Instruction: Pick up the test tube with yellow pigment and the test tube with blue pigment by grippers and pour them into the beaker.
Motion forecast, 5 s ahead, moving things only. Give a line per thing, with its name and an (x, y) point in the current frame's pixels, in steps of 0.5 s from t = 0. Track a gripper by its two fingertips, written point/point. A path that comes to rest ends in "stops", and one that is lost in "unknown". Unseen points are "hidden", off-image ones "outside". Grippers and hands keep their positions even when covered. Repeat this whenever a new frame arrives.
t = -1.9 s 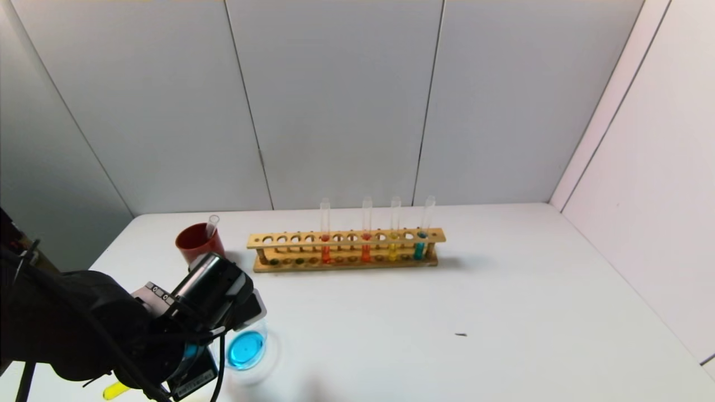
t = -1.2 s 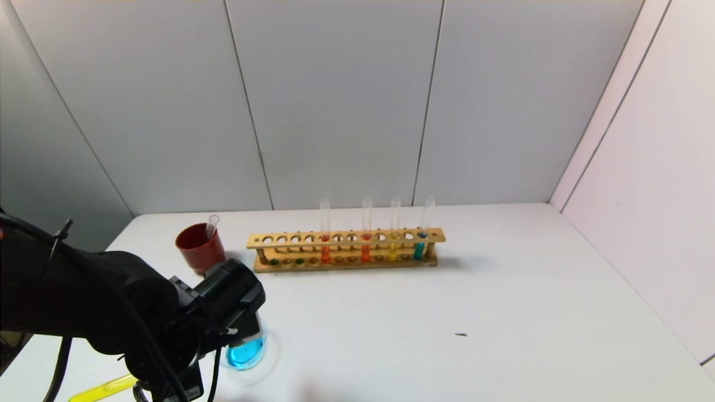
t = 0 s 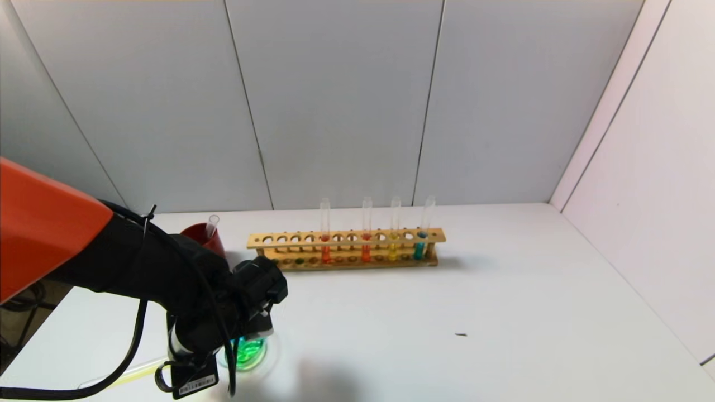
test tube with yellow pigment: (158, 363) (156, 360) (154, 357) (153, 354) (153, 352) (154, 352) (158, 342) (166, 298) (173, 241) (176, 222) (180, 203)
robot's left gripper: (187, 351)/(189, 361) (185, 351)/(186, 362) (186, 348)/(186, 359) (186, 348)/(185, 359) (186, 347)/(185, 358) (186, 347)/(186, 358) (188, 330)/(191, 340) (193, 268)/(202, 274) (182, 213)/(193, 216) (171, 181)/(180, 182) (180, 178)/(189, 178)

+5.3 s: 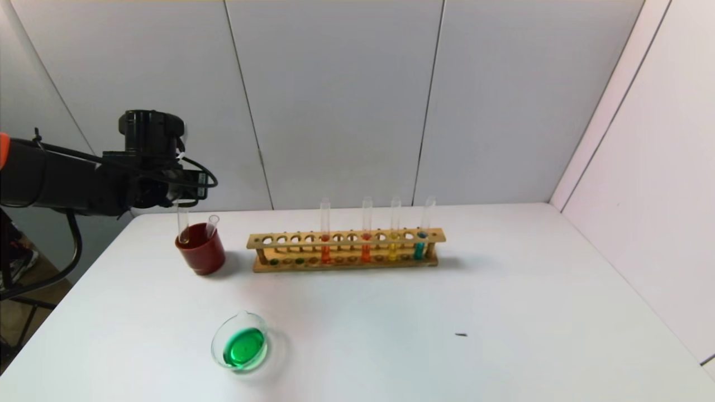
test tube with yellow pigment: (182, 193) (186, 210) (194, 225) (198, 229) stops
robot's left gripper: (183, 183)/(191, 184) (188, 193)/(196, 194) (191, 208)/(201, 208) (171, 194)/(213, 197) (136, 167)/(196, 171) (70, 179)/(152, 185) outside/(11, 262) outside outside outside outside

